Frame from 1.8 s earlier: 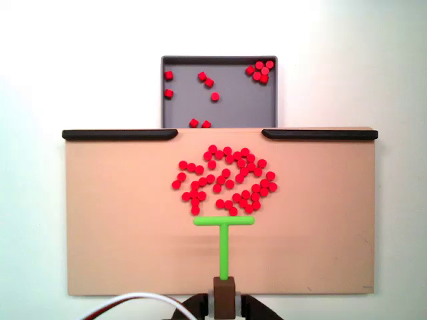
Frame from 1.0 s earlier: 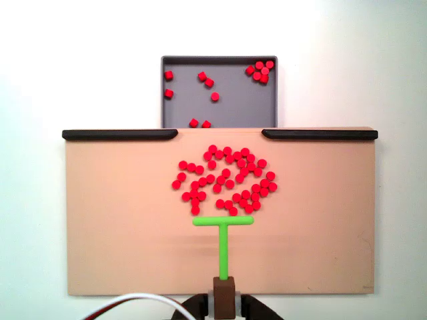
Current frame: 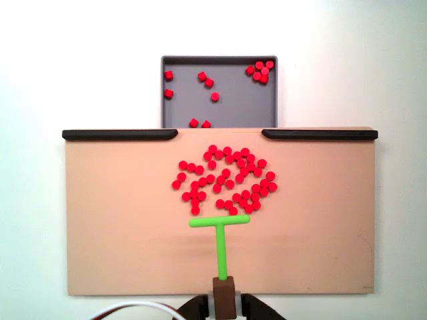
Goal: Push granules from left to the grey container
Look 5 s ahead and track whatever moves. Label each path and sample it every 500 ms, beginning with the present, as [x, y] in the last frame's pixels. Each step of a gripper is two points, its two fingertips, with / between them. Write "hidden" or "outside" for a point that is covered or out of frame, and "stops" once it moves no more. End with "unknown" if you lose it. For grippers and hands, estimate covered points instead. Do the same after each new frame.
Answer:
green T-shaped pusher with brown handle: [222, 265] [222, 265] [208, 258] [191, 248] [162, 231] [123, 214] [120, 202] [125, 198] [133, 194] [142, 191] [151, 187]
gripper: [209, 296]/[239, 295] [208, 296]/[238, 296] [185, 282]/[209, 289] [157, 264]/[172, 279] [121, 239]/[130, 260] [85, 212]/[90, 235] [84, 195]/[87, 218] [92, 190]/[94, 213] [100, 187]/[102, 208] [110, 184]/[112, 205] [122, 181]/[124, 201]

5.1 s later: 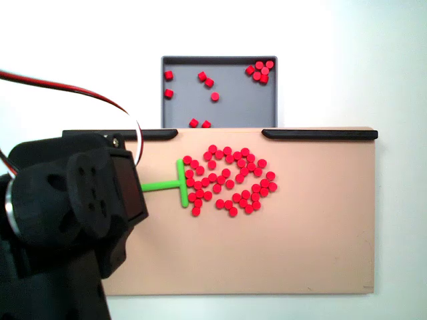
green T-shaped pusher with brown handle: [153, 187] [159, 185] [164, 182] [168, 180] [171, 177] [176, 173] [182, 170] [171, 179] [114, 226] [109, 256] [180, 262]
gripper: [124, 180]/[126, 201] [131, 178]/[133, 198] [137, 177]/[140, 197] [141, 176]/[146, 195] [145, 173]/[149, 192] [152, 170]/[157, 189] [159, 167]/[164, 186] [146, 180]/[154, 199] [81, 243]/[105, 265] [75, 284]/[107, 303] [158, 292]/[188, 300]

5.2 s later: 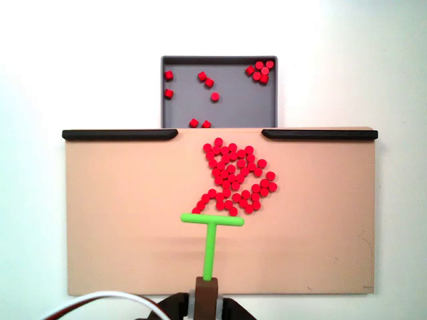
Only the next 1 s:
green T-shaped pusher with brown handle: [209, 264] [219, 260] [229, 256]
gripper: [191, 295]/[221, 299] [201, 290]/[231, 294] [211, 285]/[241, 289]

